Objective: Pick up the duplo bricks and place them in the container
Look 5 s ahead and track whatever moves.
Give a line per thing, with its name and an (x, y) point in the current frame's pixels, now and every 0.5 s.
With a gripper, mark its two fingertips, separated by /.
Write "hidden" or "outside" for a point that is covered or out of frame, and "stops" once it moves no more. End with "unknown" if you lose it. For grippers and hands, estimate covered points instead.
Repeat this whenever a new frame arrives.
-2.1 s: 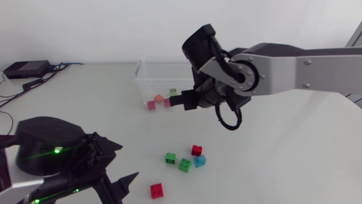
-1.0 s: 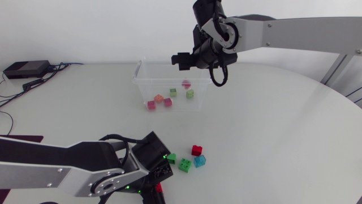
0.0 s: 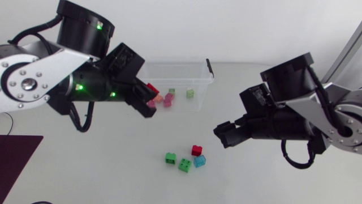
red duplo brick: (152, 90) (154, 58) (166, 98) (184, 105) hidden (184, 105) stops
translucent blue duplo brick: (200, 161) (200, 161) hidden (201, 161) (199, 161) (209, 157) hidden (236, 108) (224, 82) (201, 73) (189, 97)
green duplo brick: (171, 158) (171, 158) (171, 158) (171, 158) (171, 158) (171, 158) (171, 158) (171, 158) (166, 162) (162, 144) (162, 90)
robot's left gripper: (149, 91)/(156, 98) (149, 60)/(157, 62) (143, 64)/(162, 69) (120, 80)/(139, 98) (121, 112)/(134, 136) (136, 137)/(144, 165) (161, 145)/(162, 170) (172, 148)/(168, 167) (167, 163)/(164, 172) (162, 146)/(160, 154) (161, 84)/(164, 90)
robot's right gripper: (213, 135)/(235, 126) (206, 163)/(226, 150) (193, 170)/(213, 157) (195, 166)/(214, 155) (196, 167)/(206, 160) (204, 161)/(211, 156) (217, 136)/(225, 132) (232, 116)/(240, 112) (219, 82)/(227, 80) (194, 68)/(201, 68) (182, 72)/(198, 70)

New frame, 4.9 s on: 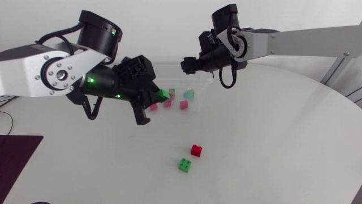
translucent blue duplo brick: (188, 95) (194, 102) (196, 105) (196, 105) (196, 105) hidden hidden hidden hidden (196, 105) (196, 105)
green duplo brick: (162, 95) (163, 70) (160, 85) (158, 101) hidden hidden hidden hidden hidden hidden (158, 101)
green duplo brick: (185, 165) (185, 165) (185, 165) (185, 165) (185, 165) (185, 165) (185, 165) (180, 169) (171, 146) (164, 88) (163, 67)
red duplo brick: (196, 151) (196, 151) (196, 151) (198, 150) (203, 148) (223, 146) (241, 140) (231, 106) (207, 71) (186, 67) (188, 90)
robot's left gripper: (161, 96)/(163, 103) (161, 65)/(165, 69) (152, 63)/(167, 74) (150, 100)/(161, 123) (161, 131)/(163, 160) (182, 148)/(176, 175) (186, 157)/(178, 180) (181, 172)/(177, 180) (166, 153)/(163, 164) (161, 87)/(165, 96) (157, 60)/(163, 64)
robot's right gripper: (182, 72)/(196, 71) (194, 84)/(214, 80) (198, 141)/(214, 126) (193, 162)/(203, 145) (196, 156)/(199, 151) (221, 152)/(224, 147) (241, 149)/(243, 144) (233, 101)/(236, 97) (196, 73)/(201, 71) (181, 72)/(190, 69) (189, 72)/(209, 65)

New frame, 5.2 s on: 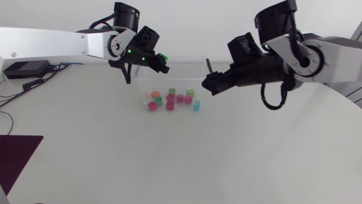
green duplo brick: (162, 58) (166, 93) stops
lime green duplo brick: hidden hidden hidden (225, 202) (226, 189) hidden hidden hidden (203, 66) (197, 55) (191, 60)
robot's left gripper: (160, 62)/(165, 66) (151, 62)/(168, 71) (130, 62)/(149, 78) (120, 71)/(140, 88) (118, 72)/(138, 90) (84, 80)/(112, 98) (21, 97)/(61, 100) (18, 119)/(57, 120) (19, 122)/(57, 120) (11, 128)/(48, 121) (15, 128)/(52, 123)
robot's right gripper: (200, 88)/(221, 80) (224, 184)/(239, 160) outside/(241, 203) outside/(236, 179) (221, 192)/(234, 169) (225, 195)/(233, 183) (221, 158)/(228, 151) (209, 103)/(217, 99) (199, 74)/(206, 71) (193, 59)/(200, 57) (188, 65)/(194, 63)

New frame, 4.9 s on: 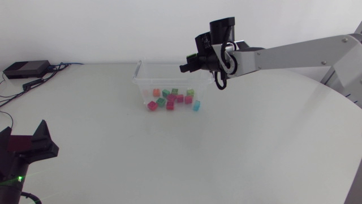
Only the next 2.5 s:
lime green duplo brick: (192, 58) (190, 69) (186, 92) (186, 97) stops
robot's left gripper: (13, 129)/(50, 123) (19, 127)/(56, 123) (28, 124)/(65, 124) (36, 124)/(72, 127) stops
robot's right gripper: (188, 64)/(194, 61) (187, 65)/(194, 62) (189, 40)/(212, 33) (226, 29)/(259, 22) (267, 71)/(302, 66) (283, 102)/(317, 99)

